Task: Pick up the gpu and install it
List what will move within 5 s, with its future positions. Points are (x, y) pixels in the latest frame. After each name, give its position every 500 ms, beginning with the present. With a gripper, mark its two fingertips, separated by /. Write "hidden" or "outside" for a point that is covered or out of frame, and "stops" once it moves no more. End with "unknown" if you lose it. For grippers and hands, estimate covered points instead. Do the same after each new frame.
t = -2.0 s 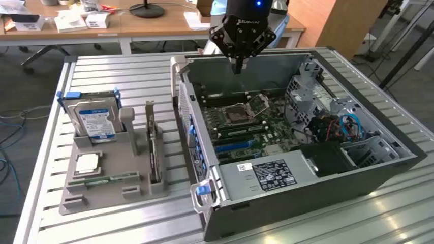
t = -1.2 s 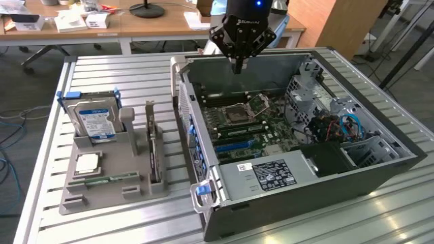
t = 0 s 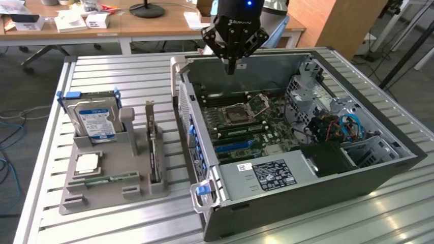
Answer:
gripper: (229, 74)/(229, 74) (223, 75)/(223, 75) (217, 75)/(217, 75) (210, 76)/(210, 76) (202, 78)/(202, 78) (196, 79)/(196, 79) (190, 80)/(189, 80) (183, 81)/(183, 81) (179, 82)/(179, 82) (175, 83)/(174, 83) (170, 84)/(170, 84)

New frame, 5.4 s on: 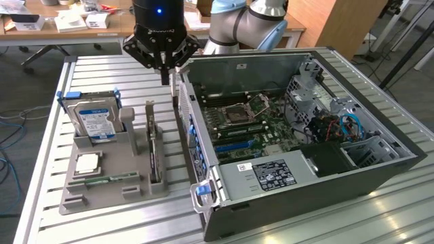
gripper: (166, 84)/(166, 84) (161, 86)/(160, 86) (156, 87)/(156, 87) (151, 88)/(151, 88) (150, 88)/(150, 88) (151, 90)/(150, 90) (151, 94)/(150, 94) (150, 99)/(150, 99) (150, 103)/(150, 103) (150, 106)/(150, 106) (150, 109)/(150, 109)

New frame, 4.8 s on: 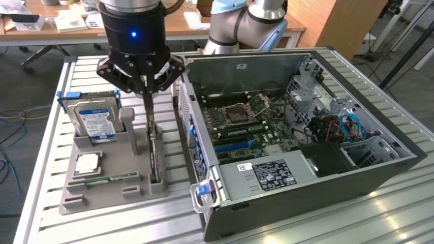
gripper: (150, 108)/(150, 108) (150, 111)/(150, 111) (150, 111)/(150, 111) (150, 111)/(150, 111) (150, 111)/(150, 111) (155, 110)/(144, 111) (159, 110)/(141, 111) (159, 112)/(141, 113) (159, 115)/(142, 117) (160, 119)/(142, 120) (160, 122)/(143, 124)

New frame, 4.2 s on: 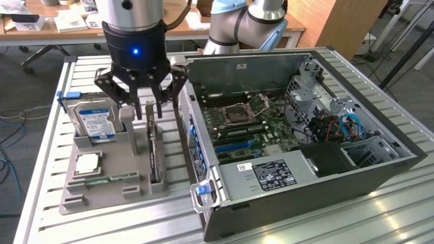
gripper: (160, 117)/(142, 118) (160, 120)/(143, 122) (160, 123)/(143, 125) (161, 126)/(144, 128) (161, 129)/(144, 131) (161, 132)/(145, 134) (162, 135)/(145, 137) (162, 138)/(146, 139) (162, 140)/(146, 142) stops

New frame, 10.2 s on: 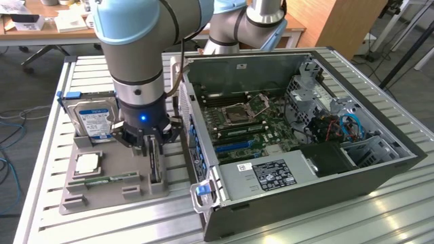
graphics card with metal bracket: (153, 144) (153, 144) (153, 144) (153, 144) (153, 144) (153, 144) (153, 144) (153, 144) (152, 143) (152, 140) (150, 134)
gripper: (161, 153)/(147, 154) (161, 153)/(146, 155) (161, 153)/(146, 155) (161, 153)/(146, 155) (161, 153)/(146, 155) (158, 154)/(150, 155) (158, 154)/(150, 155) (158, 154)/(150, 155) (157, 153)/(150, 154) (157, 149)/(149, 149) (156, 142)/(148, 143)

